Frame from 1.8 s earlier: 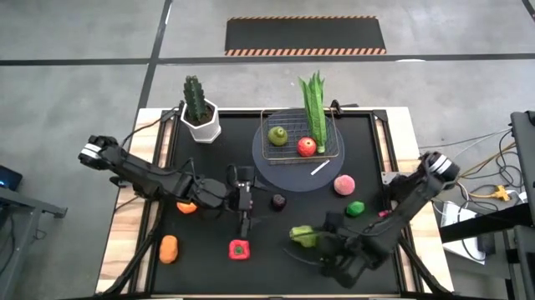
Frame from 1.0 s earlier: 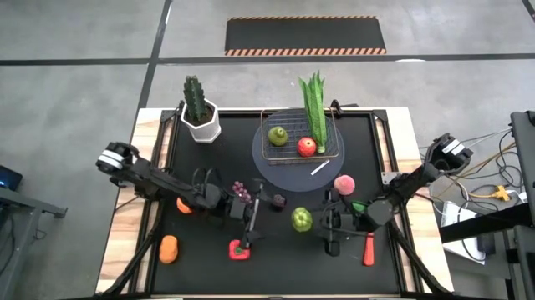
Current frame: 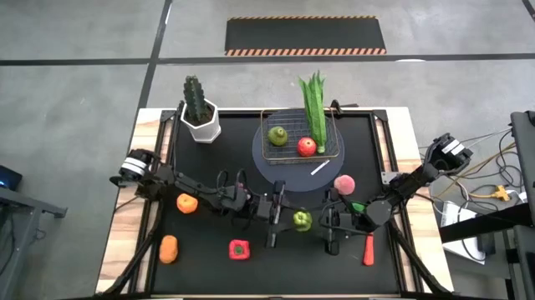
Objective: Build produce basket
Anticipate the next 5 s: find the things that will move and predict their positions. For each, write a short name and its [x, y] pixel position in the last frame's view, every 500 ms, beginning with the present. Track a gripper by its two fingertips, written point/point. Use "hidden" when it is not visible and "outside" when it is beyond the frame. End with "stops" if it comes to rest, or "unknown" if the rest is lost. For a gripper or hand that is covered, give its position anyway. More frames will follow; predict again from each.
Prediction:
light green chayote: [303, 220] [298, 189] [288, 132] [285, 133] [284, 136] [284, 139] [287, 144] stops
left gripper: [306, 210]/[303, 229] [301, 181]/[302, 197] [287, 125]/[293, 138] [284, 127]/[290, 140] [282, 130]/[288, 143] [281, 132]/[288, 146] [283, 136]/[289, 157] [288, 156]/[291, 181] [295, 183]/[293, 208] stops
right gripper: [305, 208]/[303, 234] [315, 196]/[317, 227] [321, 192]/[319, 217] [317, 194]/[316, 219] [316, 195]/[315, 219] [316, 195]/[315, 219] [315, 197]/[315, 219] [319, 192]/[316, 213] [332, 179]/[326, 200] [342, 174]/[337, 196] [343, 177]/[338, 194]

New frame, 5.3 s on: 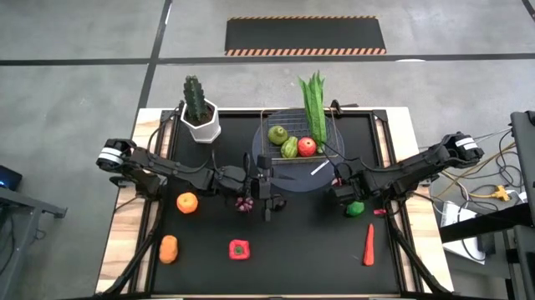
pink peach: [342, 186] [323, 195] [306, 198] [310, 194] [308, 197] [308, 197] [306, 196] [295, 176] [287, 159] [283, 152] [279, 145]
left gripper: [295, 179]/[293, 206] [295, 179]/[293, 206] [289, 182]/[288, 206] [289, 189]/[287, 215] [300, 185]/[299, 212] [303, 187]/[302, 209] [303, 186]/[302, 207] [294, 167]/[295, 186] [286, 150]/[288, 169] [283, 144]/[284, 162] [281, 137]/[279, 155]
right gripper: [342, 178]/[338, 195] [324, 187]/[320, 200] [312, 189]/[308, 201] [317, 186]/[314, 197] [316, 187]/[313, 200] [316, 187]/[313, 200] [315, 185]/[313, 201] stops

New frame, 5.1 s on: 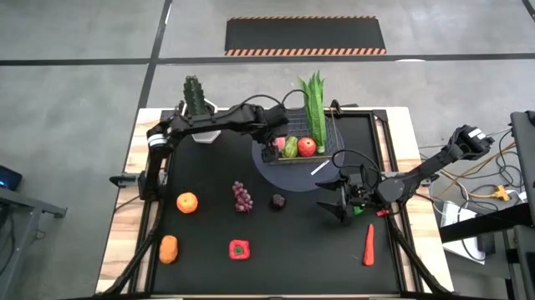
left gripper: [280, 136]/[278, 153] [279, 135]/[278, 152] [279, 135]/[278, 152] [281, 133]/[277, 154] [281, 130]/[276, 155] [285, 142]/[281, 167] [301, 181]/[294, 210] [293, 173]/[287, 203] [282, 171]/[277, 201] stops
right gripper: [315, 183]/[316, 203] [315, 183]/[316, 203] [315, 183]/[315, 203] [315, 183]/[315, 203] [315, 183]/[315, 203] [313, 189]/[313, 208] [341, 188]/[334, 208] [351, 197]/[346, 218] [356, 199]/[351, 219] [356, 201]/[351, 217] [346, 202]/[342, 216]

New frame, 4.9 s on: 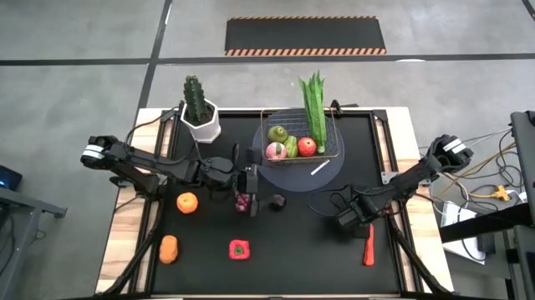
green lime: hidden [318, 205] [299, 149] [303, 131] [296, 130] stops
left gripper: [281, 170]/[276, 200] [280, 169]/[276, 198] [271, 154]/[275, 183] [272, 151]/[275, 181] [272, 151]/[275, 181] [271, 156]/[274, 186] [273, 184]/[271, 213] [276, 192]/[272, 221] [278, 194]/[275, 222] [278, 193]/[275, 221] [268, 182]/[270, 212]
right gripper: [353, 203]/[349, 217] [321, 198]/[316, 212] [303, 142]/[298, 157] [304, 124]/[301, 138] [302, 123]/[299, 143] [308, 131]/[303, 153] [305, 174]/[302, 197] [293, 187]/[291, 210] [278, 191]/[278, 213] [278, 194]/[277, 210] [285, 190]/[284, 205]

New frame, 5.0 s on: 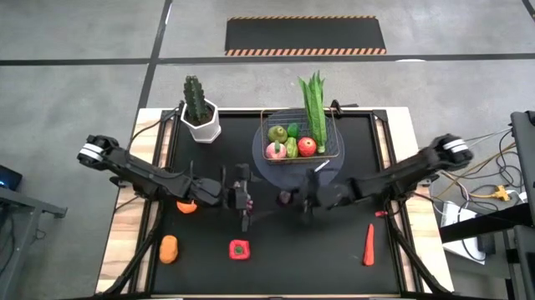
dark purple mangosteen: [285, 197] [303, 135] stops
orange carrot: [369, 246] [369, 246] [369, 246] [369, 246] [369, 246] [369, 246] [369, 246] hidden hidden hidden [316, 166]
left gripper: [268, 182]/[270, 212] [266, 178]/[267, 208] [266, 178]/[267, 207] [266, 178]/[267, 207] [266, 181]/[267, 209] [266, 182]/[267, 210] [265, 179]/[267, 208] [265, 177]/[267, 206] [264, 175]/[267, 204] stops
right gripper: [285, 190]/[284, 205] [303, 127]/[301, 142] [304, 125]/[301, 140] [308, 138]/[305, 154] [318, 171]/[313, 192] [334, 204]/[327, 227] [367, 230]/[356, 247] [369, 234]/[356, 245] [351, 210]/[341, 220] [333, 186]/[326, 196] [319, 164]/[313, 173]

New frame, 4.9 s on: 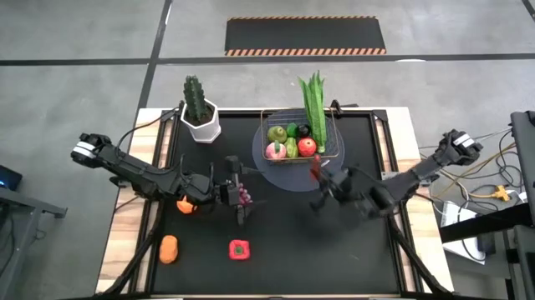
orange carrot: [316, 168] [317, 156] [317, 144] [318, 139] [318, 144] stops
round orange tangerine: [187, 203] [187, 203] [187, 203] [187, 203] [187, 203] [187, 203] [187, 203] hidden hidden hidden [221, 199]
left gripper: [262, 172]/[267, 201] [262, 171]/[267, 200] [262, 170]/[267, 199] [262, 169]/[267, 198] [262, 170]/[267, 198] [263, 175]/[267, 202] [236, 186]/[240, 211] [204, 191]/[204, 215] [190, 192]/[187, 214] [196, 194]/[192, 211] [219, 192]/[215, 209]
right gripper: [318, 167]/[313, 176] [319, 154]/[313, 162] [320, 142]/[313, 149] [321, 134]/[312, 143] [323, 141]/[313, 158] [315, 176]/[308, 189] [309, 199]/[304, 208] [308, 203]/[304, 212] [308, 203]/[304, 212] [308, 205]/[305, 213] [309, 211]/[308, 220]

